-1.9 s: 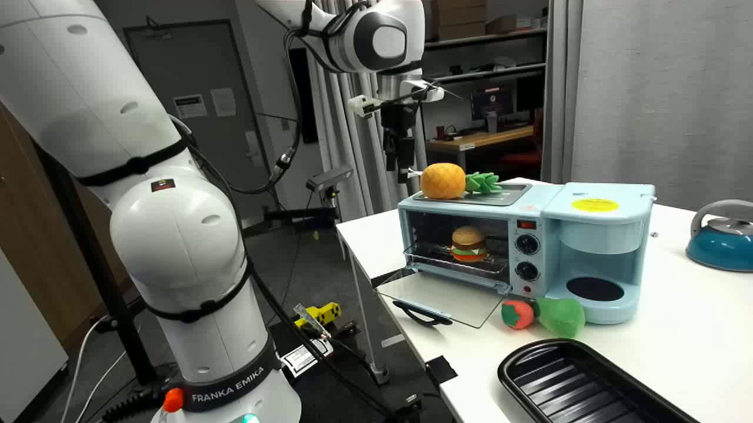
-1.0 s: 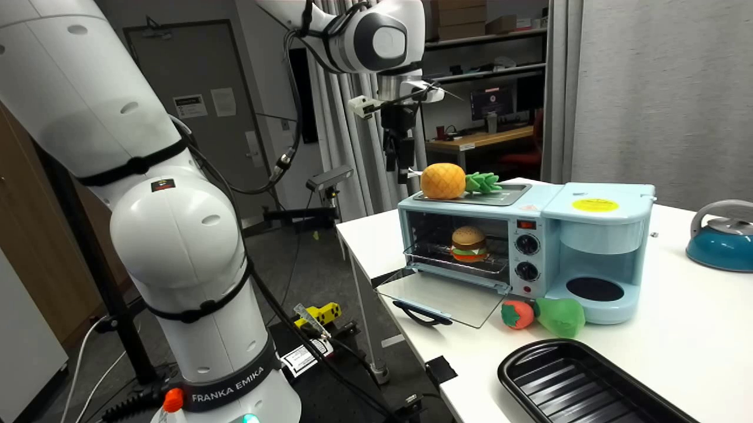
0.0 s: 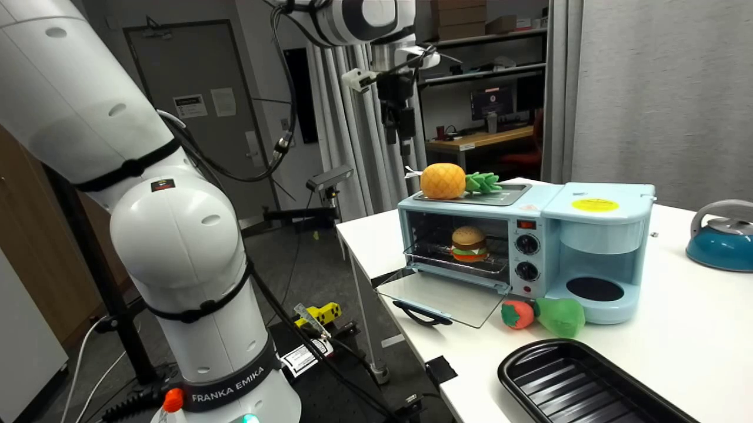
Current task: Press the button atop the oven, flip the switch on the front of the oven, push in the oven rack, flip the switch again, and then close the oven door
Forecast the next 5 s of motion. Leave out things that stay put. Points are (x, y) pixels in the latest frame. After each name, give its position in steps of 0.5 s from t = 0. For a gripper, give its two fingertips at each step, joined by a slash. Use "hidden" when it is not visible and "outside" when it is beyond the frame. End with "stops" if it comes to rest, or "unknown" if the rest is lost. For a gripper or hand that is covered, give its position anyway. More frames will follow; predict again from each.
gripper: (406, 154)/(393, 144) (424, 118)/(410, 109) (464, 94)/(446, 87) (499, 91)/(479, 85) (521, 96)/(500, 91) (520, 96)/(498, 91) (530, 100)/(507, 96) (554, 115)/(527, 112) (568, 131)/(539, 127) (571, 143)/(545, 139) (559, 155)/(551, 153)

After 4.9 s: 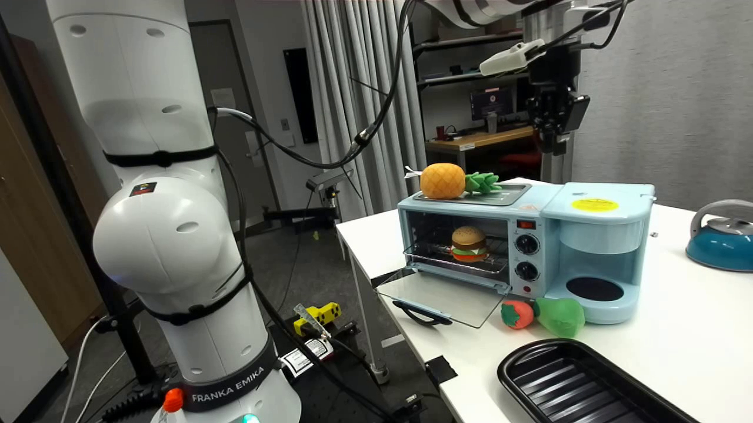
light blue swing-out filter basket: (601, 235) (601, 235) (601, 235) (601, 235) (601, 235) (601, 235) (608, 237) (639, 241) stops
gripper: (561, 154)/(550, 152) (560, 158)/(559, 158) (563, 170)/(563, 170) (578, 173)/(577, 173) (579, 180)/(579, 180) (582, 186)/(582, 186) (582, 192)/(582, 192) (583, 193)/(582, 193) (583, 194)/(582, 193) (584, 181)/(583, 181) (569, 146)/(568, 146)

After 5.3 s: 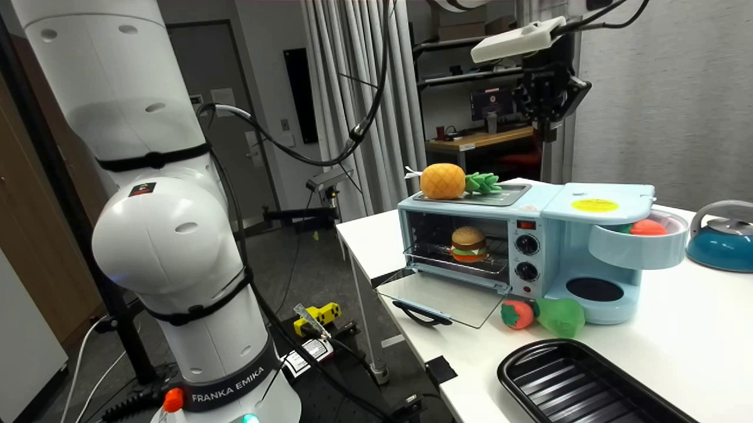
gripper: (552, 141)/(546, 141) (544, 147)/(511, 145) (531, 156)/(483, 153) (525, 172)/(476, 166) (514, 200)/(473, 192) (499, 212)/(484, 209) (495, 223)/(494, 223) (514, 222)/(513, 222) (518, 223)/(517, 223) (519, 224)/(519, 223) (523, 234)/(522, 234)

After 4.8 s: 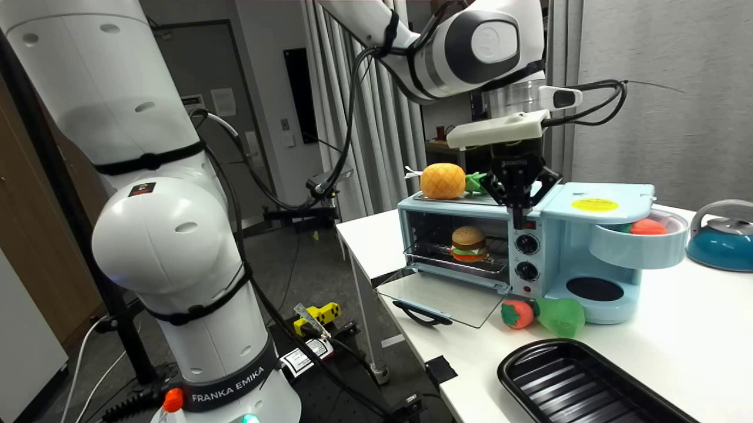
gripper: (522, 227)/(521, 227) (521, 240)/(520, 240) (518, 230)/(517, 230) (517, 226)/(517, 226) (518, 224)/(517, 224) (520, 216)/(520, 216) (517, 213)/(517, 213) (512, 217)/(511, 216) (507, 225)/(506, 225) (490, 244)/(489, 244) (481, 266)/(481, 266)

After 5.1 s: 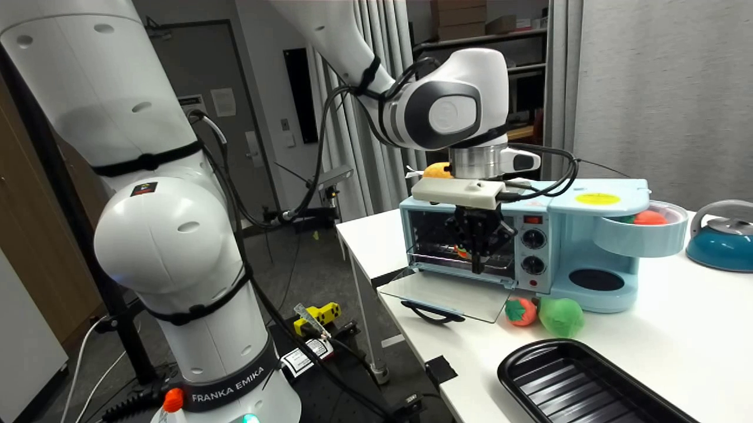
gripper: (479, 270)/(478, 270) (478, 273)/(477, 273) (478, 269)/(478, 269) (479, 268)/(479, 268) (494, 272)/(493, 272) (494, 261)/(494, 261) (494, 240)/(493, 240) (499, 228)/(499, 228) (507, 221)/(507, 221) (516, 222)/(515, 222) (523, 224)/(522, 224)

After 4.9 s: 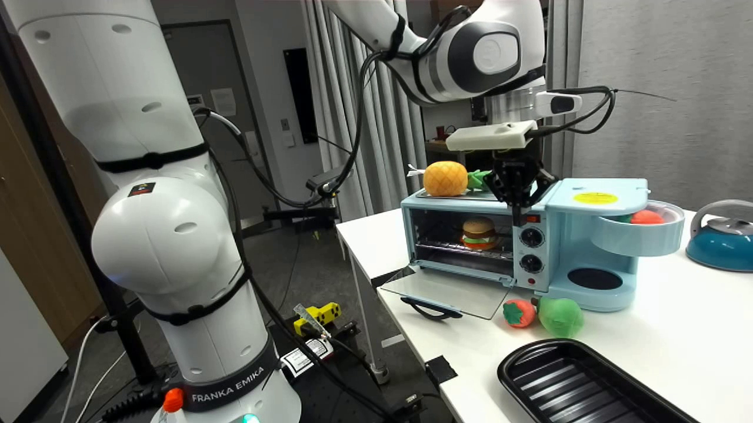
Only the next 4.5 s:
light blue toaster oven: (526, 242) (526, 242) (526, 242) (529, 239) (532, 237) (532, 237) (534, 236) (537, 233) (542, 229) (548, 224)
light blue swing-out filter basket: (638, 229) (638, 229) (639, 228) (643, 225) (647, 223) (648, 222) (650, 220) (655, 218) (662, 211) (668, 202)
wire oven rack: (468, 246) (468, 246) (468, 246) (472, 244) (474, 244) (475, 244) (477, 244) (481, 243) (489, 242) (499, 239)
toy hamburger: (478, 234) (478, 234) (479, 234) (482, 233) (485, 233) (486, 232) (488, 231) (493, 230) (500, 229) (509, 226)
plush strawberry: (519, 313) (519, 313) (519, 313) (522, 311) (526, 310) (527, 310) (530, 309) (538, 308) (555, 306) (576, 302)
green plush pear: (561, 316) (561, 316) (561, 316) (561, 316) (561, 316) (562, 317) (565, 317) (572, 318) (583, 320) (590, 319)
plush pineapple: (458, 179) (458, 179) (458, 179) (460, 179) (462, 177) (463, 177) (465, 177) (468, 177) (474, 176) (481, 175)
gripper: (520, 224)/(520, 224) (527, 223)/(526, 223) (528, 223)/(527, 223) (533, 222)/(532, 222) (537, 220)/(537, 220) (540, 221)/(540, 221) (544, 220)/(544, 220) (552, 216)/(551, 216) (564, 210)/(563, 210) (584, 204)/(583, 204)

